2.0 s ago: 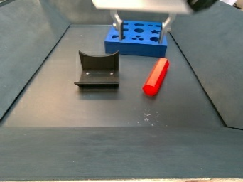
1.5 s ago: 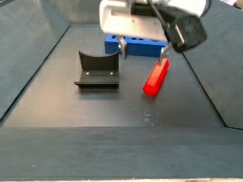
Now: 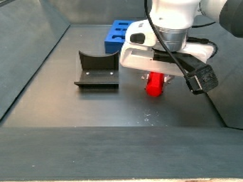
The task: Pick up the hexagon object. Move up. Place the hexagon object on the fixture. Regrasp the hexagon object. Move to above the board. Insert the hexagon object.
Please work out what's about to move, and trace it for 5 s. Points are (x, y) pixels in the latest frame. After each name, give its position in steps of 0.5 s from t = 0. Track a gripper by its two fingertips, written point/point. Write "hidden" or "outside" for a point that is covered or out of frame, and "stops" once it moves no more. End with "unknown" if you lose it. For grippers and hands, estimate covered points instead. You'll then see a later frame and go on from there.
red hexagonal peg: (157, 78) (158, 78) (159, 79) (161, 70) (163, 56) (161, 35) (157, 12) (149, 4) (137, 6) (125, 8) (109, 14)
gripper: (148, 87)/(160, 89) (149, 88)/(161, 90) (150, 89)/(162, 91) (151, 80)/(164, 82) (153, 68)/(167, 70) (157, 50)/(172, 52) (156, 26)/(173, 28) outside/(150, 1) (129, 1)/(143, 3) (115, 19)/(131, 19) (101, 23)/(117, 23)

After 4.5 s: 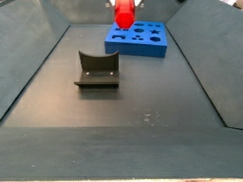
red hexagonal peg: (125, 8) (109, 14) (98, 15) (98, 37) (100, 51) (102, 55) stops
gripper: (115, 19)/(131, 19) (101, 23)/(117, 23) (89, 24)/(105, 24) (91, 49)/(105, 48) (92, 70)/(104, 69) (81, 64)/(110, 62) (77, 43)/(108, 41) (74, 17)/(107, 14) outside outside outside

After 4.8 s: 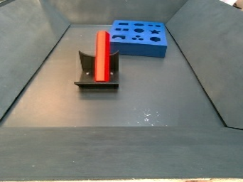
red hexagonal peg: (102, 56) (102, 56) (102, 56) (102, 56) (102, 56) (102, 56) (102, 56) (100, 56) (99, 43) (99, 21) (100, 4)
gripper: outside outside outside outside outside (82, 12)/(113, 10) (84, 32)/(113, 30) (91, 46)/(107, 45) (93, 32)/(106, 32) (92, 10)/(106, 10) outside

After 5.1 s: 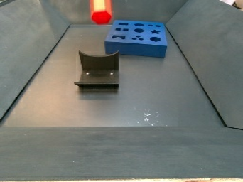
red hexagonal peg: (101, 1) hidden hidden hidden hidden (137, 0) (142, 2) (148, 8) (154, 16) (158, 19) (159, 21)
gripper: outside outside outside outside outside outside outside outside (149, 3)/(160, 3) (155, 5)/(165, 5) (154, 8)/(163, 9)

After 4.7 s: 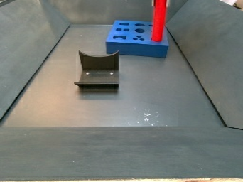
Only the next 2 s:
red hexagonal peg: (159, 19) (158, 22) (158, 25) (157, 29) (157, 29)
gripper: (155, 5)/(165, 6) (153, 9)/(163, 11) (155, 13)/(164, 16) (153, 19)/(161, 22) (153, 19)/(160, 22)

